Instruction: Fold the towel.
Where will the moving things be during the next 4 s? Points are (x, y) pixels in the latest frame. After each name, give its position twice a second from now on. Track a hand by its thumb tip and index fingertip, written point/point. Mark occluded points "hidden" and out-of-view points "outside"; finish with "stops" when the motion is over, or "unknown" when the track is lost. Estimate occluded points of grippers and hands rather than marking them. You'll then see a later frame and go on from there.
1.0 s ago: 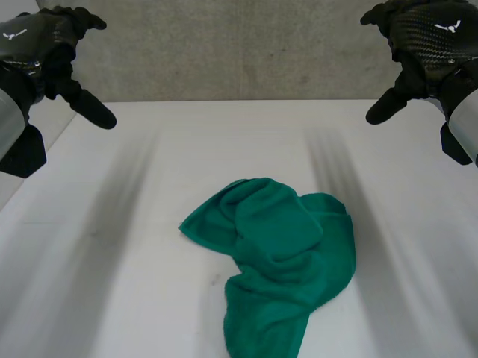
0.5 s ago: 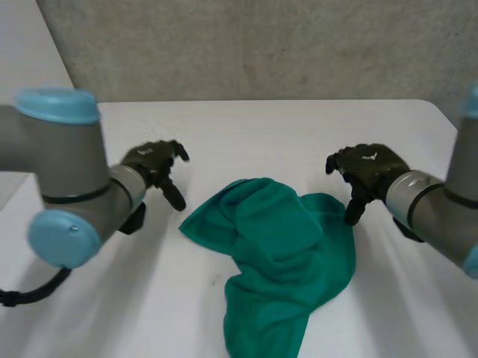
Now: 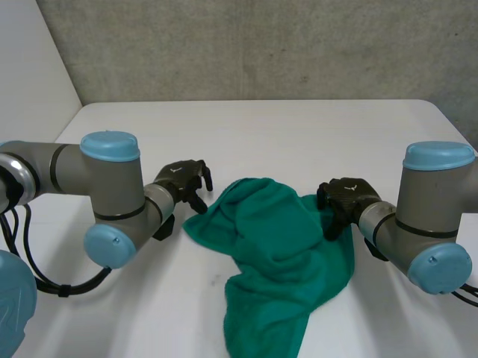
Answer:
green towel: (275, 257) (278, 256) (263, 214) (249, 171) (243, 162) (250, 200) (250, 208) (250, 204) (250, 204)
left robot hand: (204, 211)/(210, 189) (203, 222)/(208, 187) (176, 196)/(182, 169) (149, 169)/(155, 150) (127, 165)/(134, 152) (113, 197)/(121, 184) (117, 195)/(124, 165) (128, 189)/(136, 132) (126, 191)/(133, 129)
right robot hand: (329, 237)/(320, 208) (350, 206)/(341, 198) (357, 185)/(349, 176) (365, 164)/(357, 153) (376, 162)/(369, 150) (393, 189)/(384, 178) (382, 175)/(373, 148) (378, 193)/(368, 152) (394, 227)/(385, 201)

